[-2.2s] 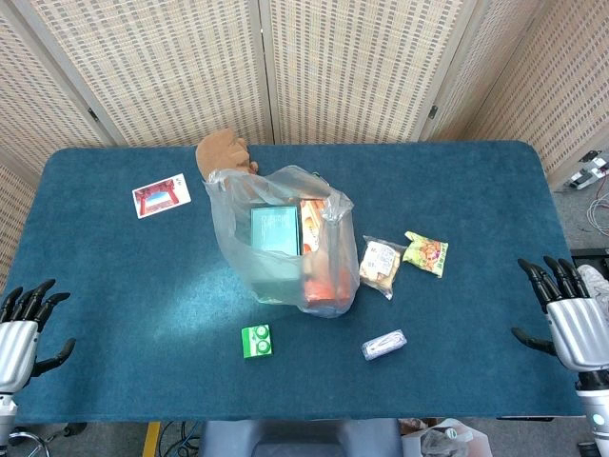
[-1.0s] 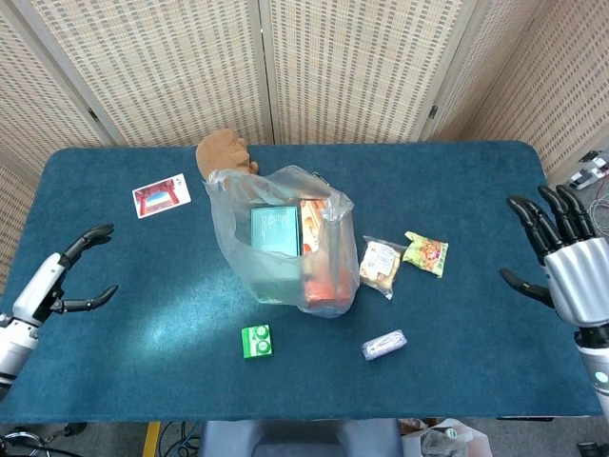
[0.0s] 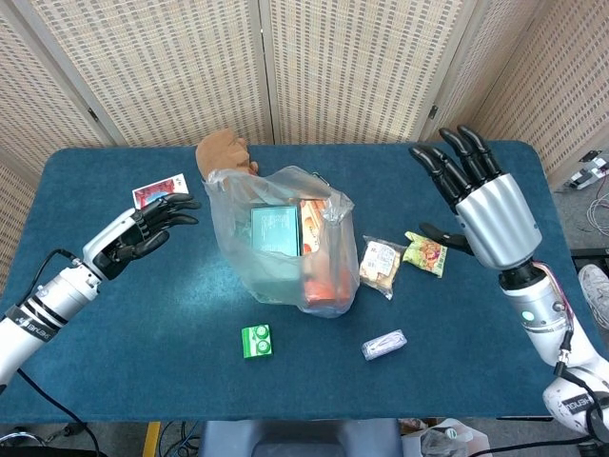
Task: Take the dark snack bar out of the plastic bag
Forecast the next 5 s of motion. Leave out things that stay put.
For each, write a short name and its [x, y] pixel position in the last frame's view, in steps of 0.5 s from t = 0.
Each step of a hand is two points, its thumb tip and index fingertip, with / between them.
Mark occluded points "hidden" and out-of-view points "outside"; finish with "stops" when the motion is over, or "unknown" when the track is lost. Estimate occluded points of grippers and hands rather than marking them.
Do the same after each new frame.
translucent plastic bag: [285, 242] [286, 242] [288, 242] [288, 241] [288, 241] [292, 243] [295, 247] [295, 250] stops
left robot hand: [167, 234]/[197, 204] [189, 229]/[213, 199] [203, 225]/[228, 198] [208, 219]/[236, 196] [212, 213]/[245, 196] [226, 211]/[263, 202] [232, 210]/[271, 208] [238, 209]/[274, 205] [246, 214]/[283, 212] [250, 208]/[288, 215] [247, 203]/[292, 212]
right robot hand: [422, 227]/[411, 149] [413, 222]/[401, 145] [408, 222]/[394, 145] [405, 223]/[391, 147] [397, 225]/[382, 149] [372, 229]/[344, 155] [336, 231]/[289, 162] [314, 215]/[263, 142] [298, 207]/[245, 129] [287, 209]/[231, 131] [285, 205]/[230, 125]

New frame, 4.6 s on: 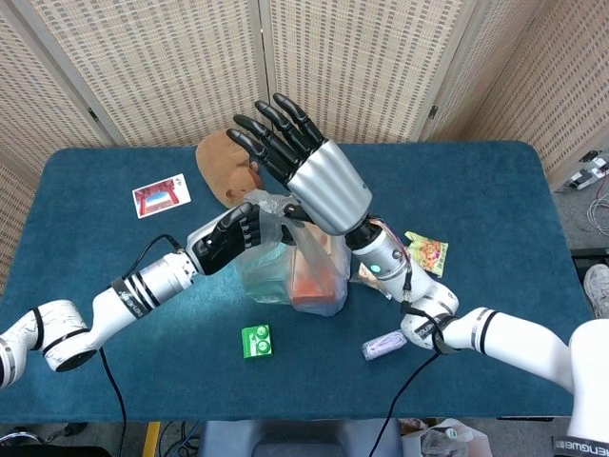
translucent plastic bag: [293, 254] [293, 253] [294, 253] [293, 257] [292, 259] [293, 258] [294, 260] [291, 258] [286, 251] [279, 248] [268, 250]
teal box: [269, 251] [268, 251] [268, 251] [268, 251] [268, 251] [268, 251] [268, 251] [268, 251] [265, 253] [258, 257] [245, 260]
orange snack box: [313, 253] [312, 253] [312, 253] [312, 254] [314, 255] [315, 255] [315, 255] [313, 255] [307, 254] [299, 254] [286, 258]
left robot hand: [250, 206]/[289, 215] [246, 202]/[292, 211] [257, 205]/[291, 226] [252, 200]/[285, 225] [248, 197]/[281, 222] [244, 193]/[280, 218] [252, 201]/[287, 222] [234, 191]/[274, 206] [216, 182]/[269, 186] [217, 196]/[265, 179] [230, 213]/[253, 184]
right robot hand: [285, 210]/[228, 132] [285, 204]/[230, 123] [276, 209]/[220, 129] [274, 224]/[214, 150] [277, 232]/[216, 161] [279, 234]/[218, 166] [274, 237]/[211, 169] [273, 236]/[219, 177] [305, 239]/[263, 182] [367, 246]/[338, 187] [436, 264]/[416, 199]

